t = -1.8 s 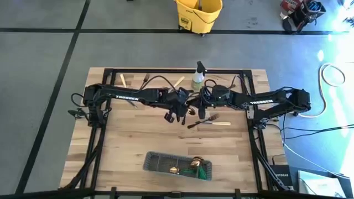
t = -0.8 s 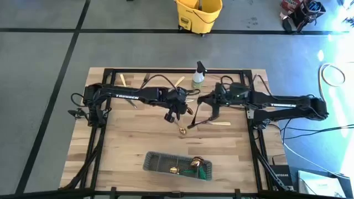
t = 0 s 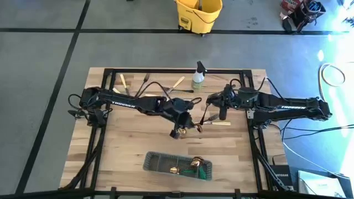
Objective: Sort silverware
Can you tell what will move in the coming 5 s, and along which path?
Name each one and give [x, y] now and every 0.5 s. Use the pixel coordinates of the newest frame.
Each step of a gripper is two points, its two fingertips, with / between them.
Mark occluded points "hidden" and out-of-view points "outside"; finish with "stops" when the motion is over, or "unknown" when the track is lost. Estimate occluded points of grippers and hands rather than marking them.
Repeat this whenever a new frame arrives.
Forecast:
black fork: [205, 114] [205, 114] [206, 113] [207, 113] [207, 113] [207, 113] [206, 113] [205, 114] [195, 118] [179, 124] [164, 142]
gold spoon with green handle: [190, 123] [186, 134] [181, 145] [176, 156] [179, 159] [182, 161] [183, 164] [183, 166] stops
left gripper: [193, 127]/[195, 125] [187, 137]/[189, 135] [182, 146]/[183, 145] [176, 156]/[178, 155] [178, 157]/[181, 156] [180, 159]/[185, 157] [180, 158]/[187, 155] [177, 156]/[186, 150] [166, 144]/[174, 135] [152, 126]/[157, 117] [150, 125]/[154, 116]
right gripper: [207, 103]/[207, 101] [208, 103]/[208, 101] [209, 103]/[208, 101] [210, 103]/[209, 101] [210, 103]/[209, 101] [210, 103]/[209, 101] [209, 103]/[209, 101] [208, 103]/[207, 101] [197, 106]/[196, 104] [180, 113]/[178, 111] [162, 133]/[160, 131]

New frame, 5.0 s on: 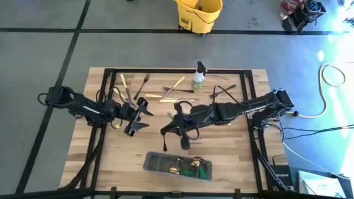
black fork: [164, 142] [165, 155] [160, 147] [164, 158] stops
left gripper: [150, 125]/[154, 116] [150, 125]/[154, 116] [158, 117]/[160, 107] [163, 108]/[162, 99] [164, 110]/[164, 101] [170, 108]/[170, 99] [172, 120]/[176, 114] [177, 128]/[182, 124] [179, 129]/[182, 126] [178, 126]/[180, 124] [176, 124]/[178, 123]
right gripper: [162, 133]/[160, 131] [160, 148]/[159, 146] [161, 153]/[159, 148] [165, 151]/[163, 143] [175, 140]/[174, 132] [184, 138]/[183, 129] [195, 134]/[193, 126] [199, 133]/[197, 125] [200, 133]/[198, 125] [198, 131]/[196, 123] [194, 130]/[193, 122]

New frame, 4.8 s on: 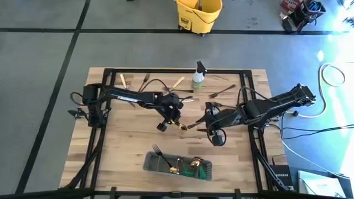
gold spoon with green handle: [175, 122] [173, 121] [170, 121] [170, 121] [169, 122] [170, 125] [177, 139] [184, 152] [185, 159] [183, 163] [181, 165]
left gripper: [177, 124]/[179, 123] [175, 124]/[177, 122] [174, 124]/[175, 122] [174, 124]/[176, 123] [173, 125]/[175, 123] [173, 122]/[178, 116] [163, 120]/[168, 113] [152, 119]/[159, 111] [149, 125]/[155, 117] [149, 128]/[155, 119] [149, 129]/[155, 120]
right gripper: [196, 130]/[195, 122] [191, 130]/[189, 123] [185, 129]/[184, 123] [179, 127]/[178, 124] [179, 128]/[178, 126] [181, 132]/[180, 130] [184, 143]/[183, 141] [188, 154]/[186, 152] [187, 159]/[185, 157] [185, 160]/[182, 159] [182, 158]/[178, 158]

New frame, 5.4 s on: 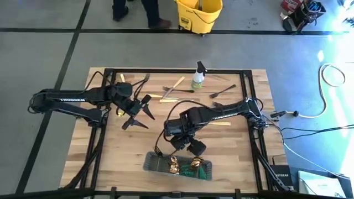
left gripper: [149, 129]/[155, 120] [149, 129]/[155, 121] [147, 142]/[149, 134] [148, 150]/[151, 142] [149, 157]/[153, 149] [149, 157]/[153, 150] [149, 157]/[153, 150] [149, 158]/[154, 150] [148, 158]/[153, 151] [148, 159]/[153, 151] [150, 159]/[155, 151]
right gripper: [180, 154]/[173, 154] [181, 163]/[175, 161] [180, 166]/[175, 163] [182, 168]/[176, 164] [182, 169]/[178, 165] [182, 168]/[178, 164] [181, 167]/[178, 162] [180, 167]/[178, 162] [179, 167]/[178, 162] [180, 167]/[178, 163] [183, 166]/[181, 163]

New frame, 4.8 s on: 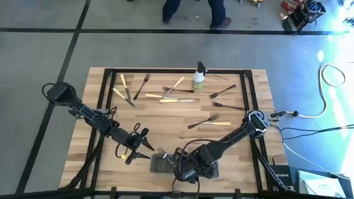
gray cutlery caddy: [184, 166] [184, 166] [184, 166] [184, 166] [184, 166] [184, 166] [185, 167] [187, 171] [189, 173] [189, 175] [189, 178]
black fork: [169, 159] [169, 159] [169, 159] [169, 159] [169, 159] [169, 159] [169, 163] [171, 171] [171, 175] stops
gold spoon with green handle: hidden hidden hidden hidden [189, 168] [189, 168] [189, 169] [189, 171] [191, 173] stops
gold spoon with green handle: hidden hidden hidden hidden [188, 166] [188, 166] [189, 167] [191, 169] [193, 171] stops
gold spoon with green handle: hidden hidden hidden hidden [189, 171] [189, 171] [190, 172] [193, 174] [195, 175] [195, 178] [194, 180]
gold spoon with green handle: hidden [206, 167] [206, 167] [206, 167] [206, 167] [206, 167] [207, 165] [209, 161] [209, 159] [210, 163] [210, 167]
right gripper: [182, 166]/[180, 163] [183, 166]/[182, 163] [184, 166]/[182, 163] [184, 166]/[183, 163] [187, 165]/[182, 163] [188, 165]/[183, 163] [188, 166]/[184, 164] [189, 166]/[185, 165] [191, 167]/[187, 165] [193, 167]/[189, 166] [194, 168]/[191, 167]

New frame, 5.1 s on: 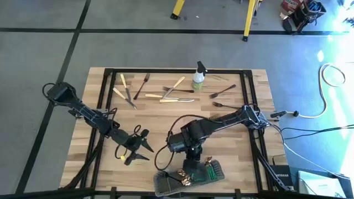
gold spoon with green handle: [194, 174] [195, 173] [196, 172] [200, 172] [202, 169] [204, 167] [206, 167] stops
left gripper: [150, 160]/[154, 153] [145, 165]/[150, 156] [144, 166]/[149, 158] [144, 166]/[149, 158] [144, 166]/[149, 158] [144, 166]/[149, 158] [144, 165]/[148, 157] [144, 163]/[147, 154] [147, 155]/[149, 147] [153, 139]/[157, 132] [158, 123]/[160, 116]
right gripper: [195, 168]/[191, 167] [198, 166]/[195, 165] [202, 165]/[200, 164] [206, 165]/[203, 164] [210, 161]/[207, 160] [213, 158]/[208, 157] [211, 154]/[205, 152] [208, 147]/[201, 144] [209, 136]/[203, 131] [218, 117]/[215, 109] [219, 104]/[218, 95]

